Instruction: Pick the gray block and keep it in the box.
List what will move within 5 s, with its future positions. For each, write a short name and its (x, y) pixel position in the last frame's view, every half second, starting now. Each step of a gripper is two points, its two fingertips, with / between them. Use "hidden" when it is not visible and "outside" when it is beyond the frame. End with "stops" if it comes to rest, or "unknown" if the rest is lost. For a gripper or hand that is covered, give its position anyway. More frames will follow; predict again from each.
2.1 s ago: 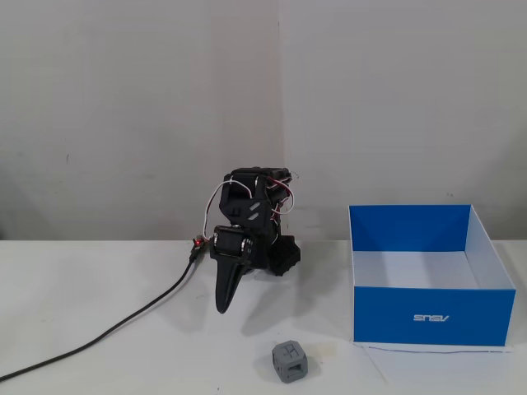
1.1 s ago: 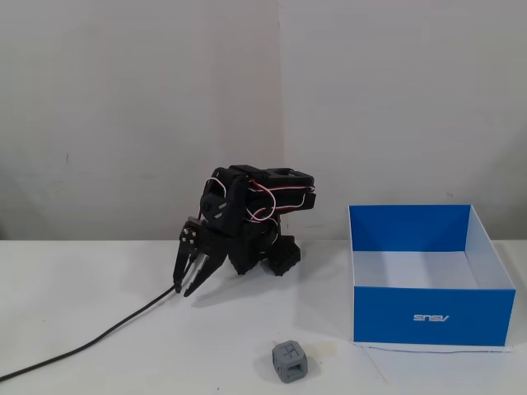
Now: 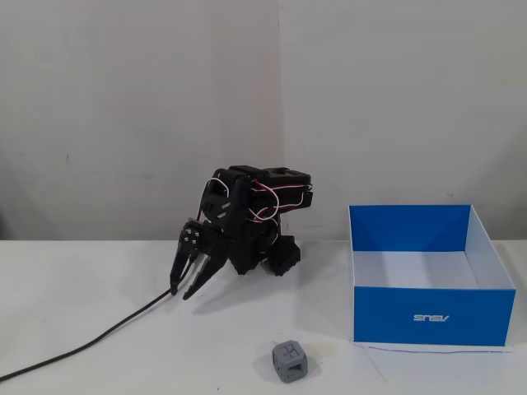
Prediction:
gripper: (188, 305)/(185, 304) (182, 308)/(176, 304) (204, 314)/(199, 307) (207, 315)/(200, 306) (227, 317)/(221, 304) (248, 322)/(248, 316) (261, 319)/(263, 317) (266, 315)/(270, 313) (268, 310)/(274, 311) (265, 305)/(276, 308) (266, 310)/(291, 326)

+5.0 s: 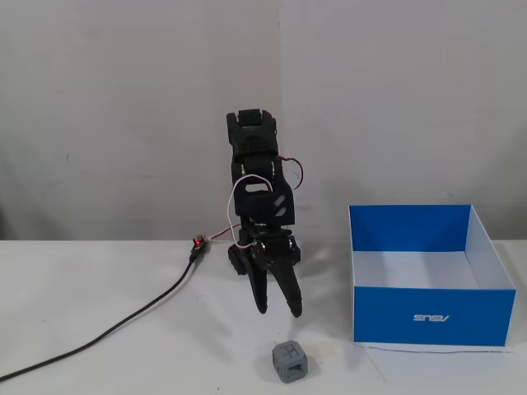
gray block: (290, 361) (290, 361) (290, 361) (286, 359) (283, 353) (306, 317) (371, 249) (411, 216) hidden hidden hidden
gripper: (266, 310)/(292, 327) (269, 324)/(299, 352) (270, 339)/(298, 372) (273, 346)/(296, 375) (276, 349)/(285, 360) (287, 330)/(297, 339) (369, 255)/(387, 254) (401, 240)/(438, 236) (391, 244)/(393, 244) (297, 266)/(297, 266) (243, 298)/(243, 298)

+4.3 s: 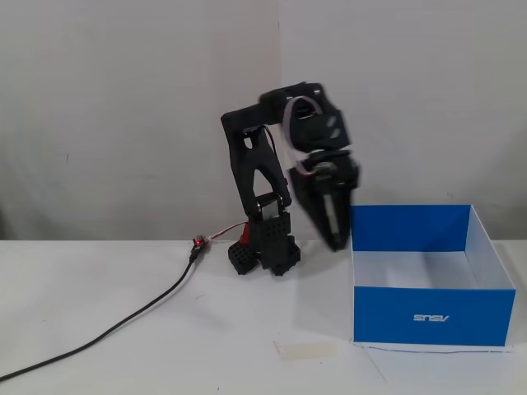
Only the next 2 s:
gripper: (343, 250)/(343, 250) (249, 290)/(249, 290) (245, 307)/(245, 307) (246, 314)/(246, 314) (245, 316)/(245, 316)

